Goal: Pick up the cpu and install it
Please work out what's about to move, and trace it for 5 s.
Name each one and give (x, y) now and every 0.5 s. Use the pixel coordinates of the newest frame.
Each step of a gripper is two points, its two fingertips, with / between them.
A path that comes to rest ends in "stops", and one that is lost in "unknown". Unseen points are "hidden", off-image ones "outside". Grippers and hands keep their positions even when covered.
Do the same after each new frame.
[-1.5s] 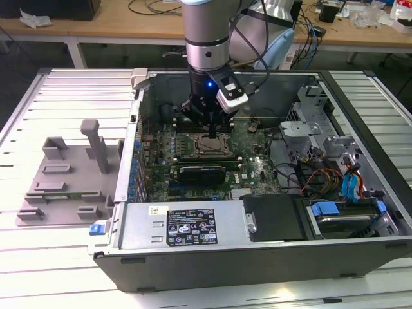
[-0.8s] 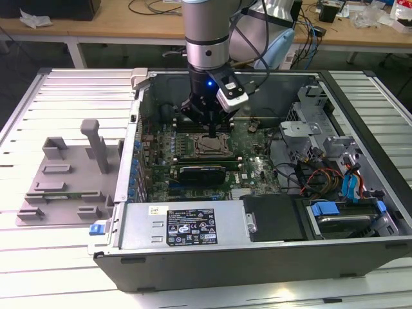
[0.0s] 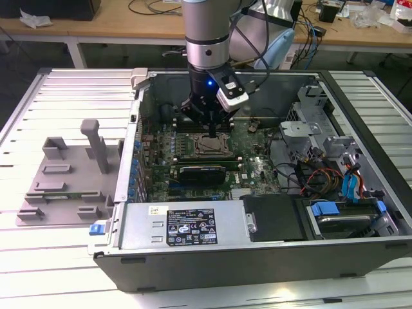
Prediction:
gripper: (213, 137)/(213, 137) (213, 140)/(212, 140) (215, 145)/(215, 145) (215, 149)/(215, 149) (214, 150)/(214, 150) (210, 150)/(210, 150) (208, 151)/(208, 151) (206, 153)/(206, 153) (206, 154)/(206, 154) (204, 155)/(204, 155) (203, 154)/(203, 154)

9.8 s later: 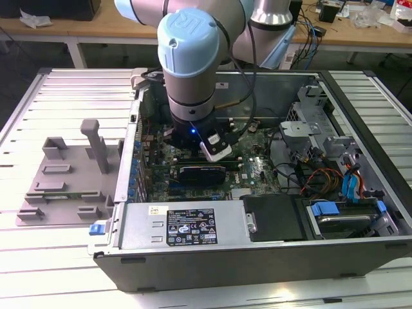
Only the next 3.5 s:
gripper: (196, 154)/(196, 154) (194, 155)/(193, 155) (194, 152)/(193, 152) (196, 154)/(195, 154) (206, 153)/(205, 153) (206, 148)/(206, 148) (209, 144)/(209, 144) (212, 141)/(211, 141)

